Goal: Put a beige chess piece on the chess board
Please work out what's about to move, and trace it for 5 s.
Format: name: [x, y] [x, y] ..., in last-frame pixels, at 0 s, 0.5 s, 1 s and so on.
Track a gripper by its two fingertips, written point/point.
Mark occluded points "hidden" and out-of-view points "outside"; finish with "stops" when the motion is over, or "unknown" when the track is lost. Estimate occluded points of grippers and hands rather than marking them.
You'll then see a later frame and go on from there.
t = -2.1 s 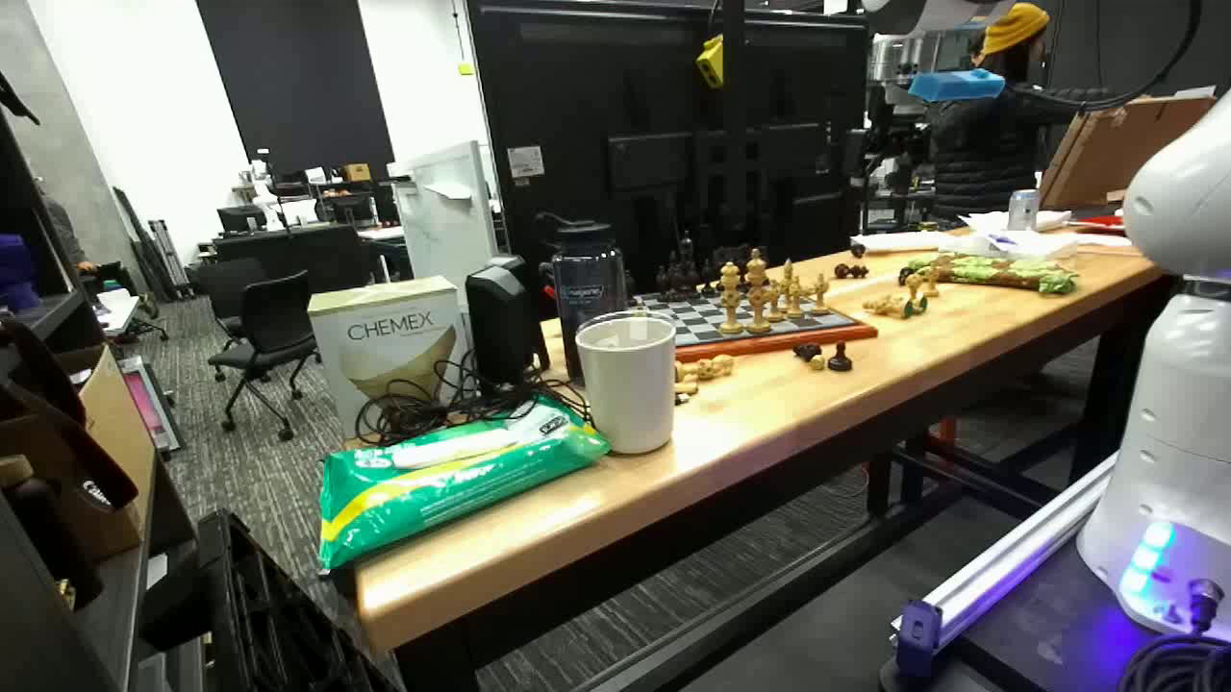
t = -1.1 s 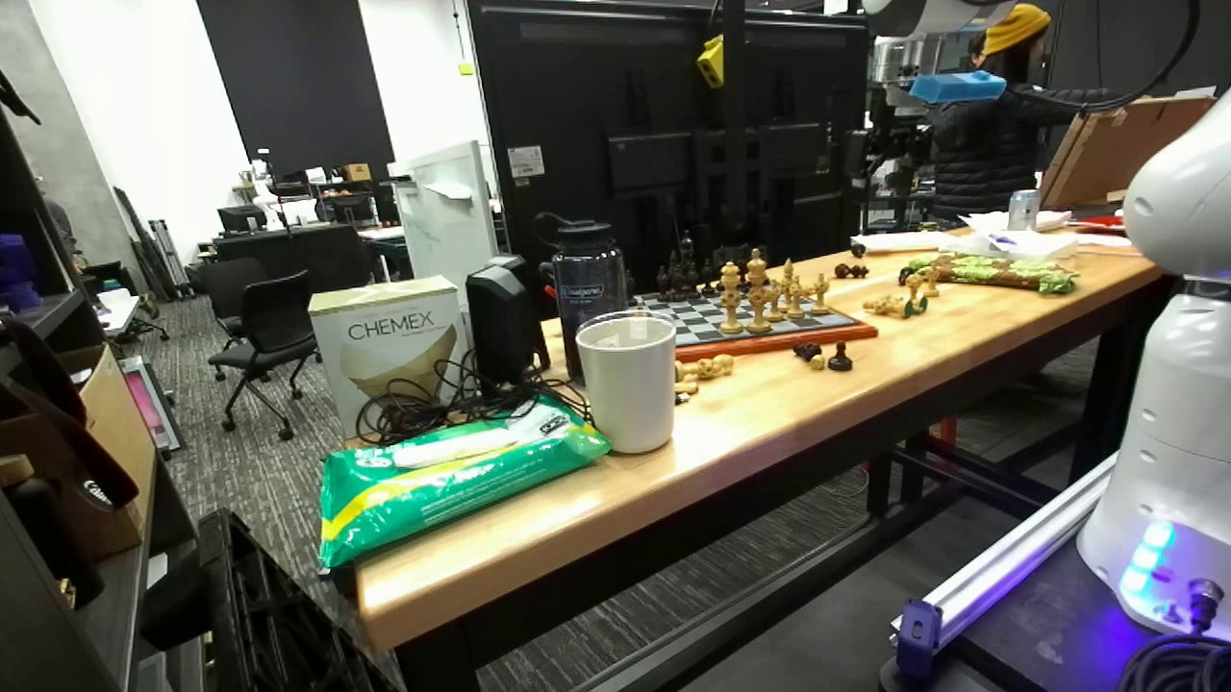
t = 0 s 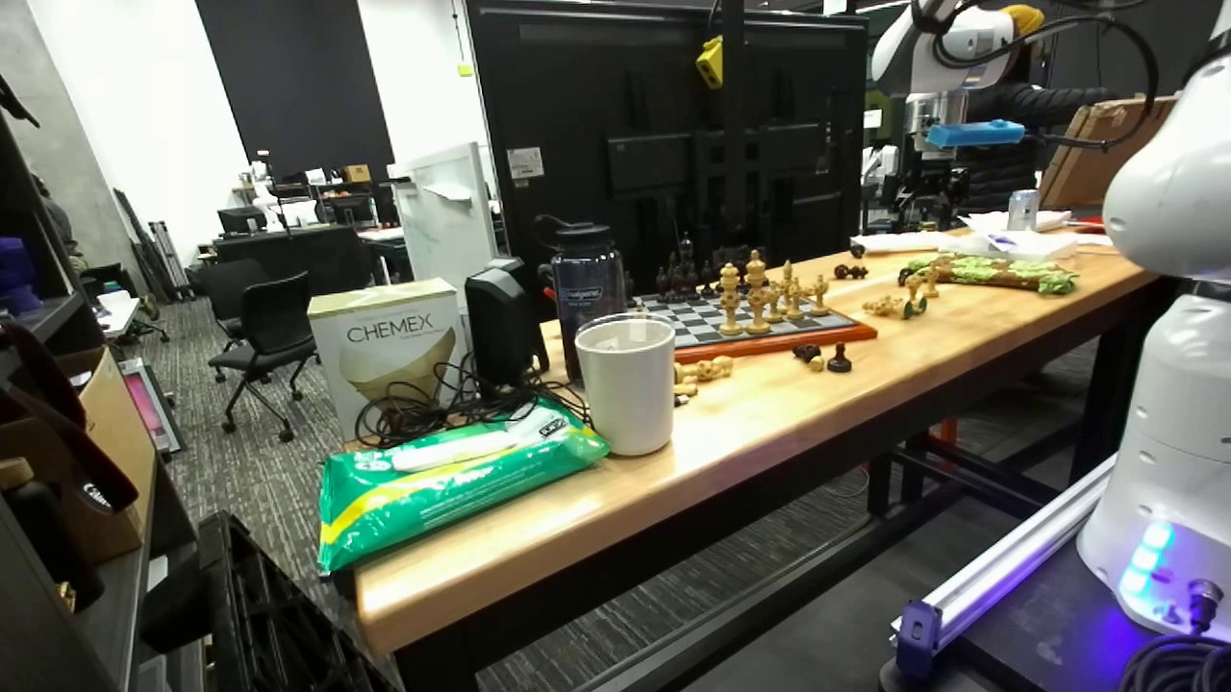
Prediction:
beige chess piece: [931, 283] [931, 283] [931, 283] [930, 282] [927, 281] [920, 269] [906, 234] [882, 205] [858, 206] [836, 222] [822, 227]
gripper: [942, 230]/[898, 234] [947, 239]/[902, 241] [954, 250]/[908, 251] [946, 266]/[914, 266] [932, 270]/[922, 270] [931, 267]/[921, 267] [919, 227]/[910, 228] [887, 187]/[879, 187] [860, 185]/[855, 185] [833, 207]/[828, 207] [829, 214]/[825, 214]

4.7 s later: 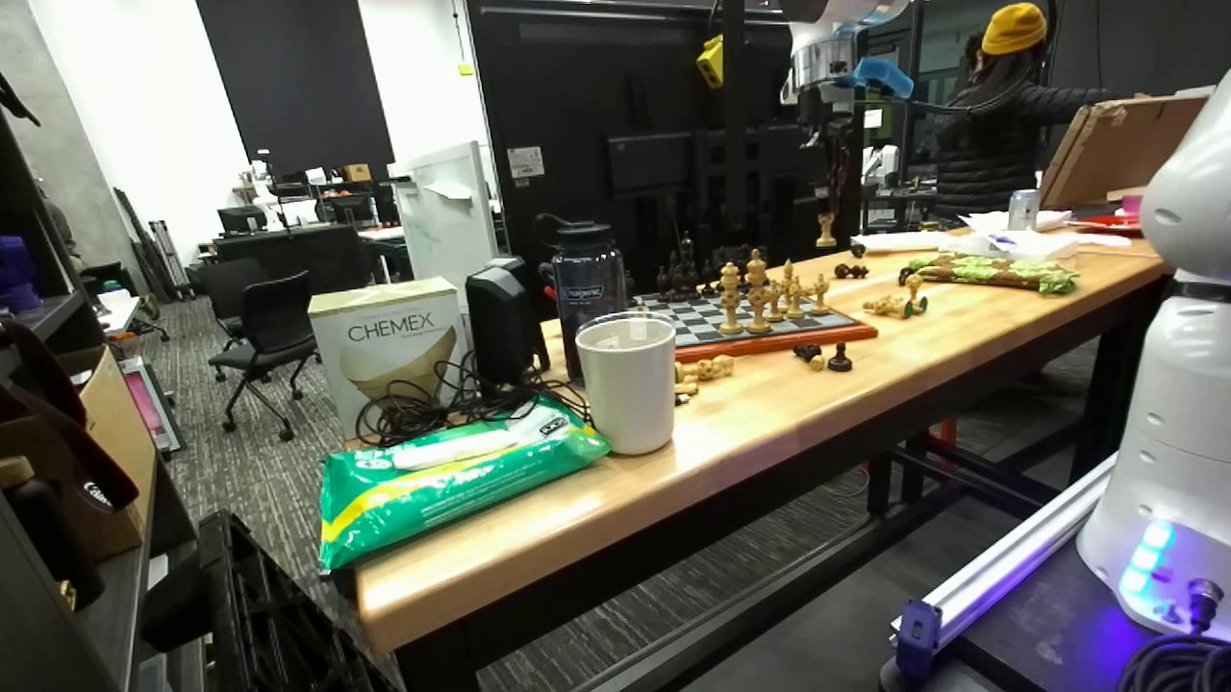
beige chess piece: [825, 229] [819, 226] [813, 223] [775, 226] [749, 245] [744, 260] [743, 272] [741, 284] [742, 293] [742, 301] [742, 305]
gripper: [830, 215]/[826, 215] [829, 214]/[825, 214] [820, 210]/[816, 210] [776, 208]/[773, 209] [749, 232]/[748, 232] [747, 245]/[746, 245] [748, 256]/[746, 256] [749, 270]/[747, 270] [750, 281]/[748, 281] [748, 288]/[746, 288] [746, 292]/[745, 292]

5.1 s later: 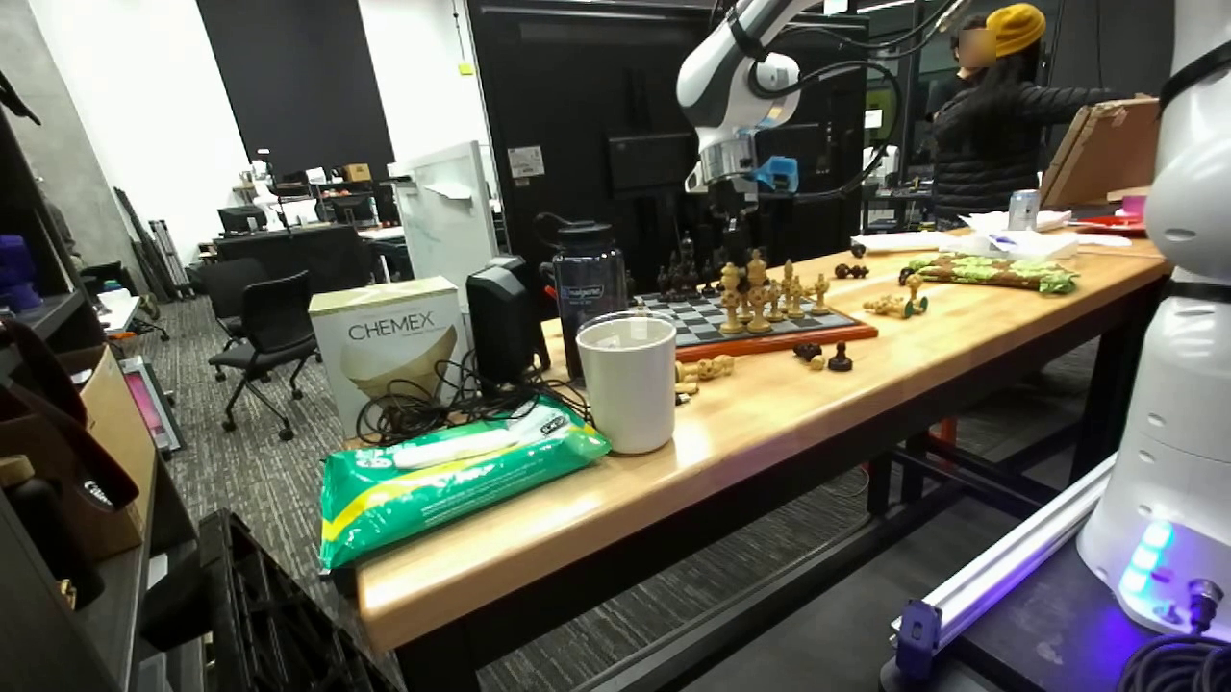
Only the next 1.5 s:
gripper: [747, 293]/[745, 293] [748, 290]/[744, 291] [750, 276]/[745, 277] [758, 239]/[749, 243]

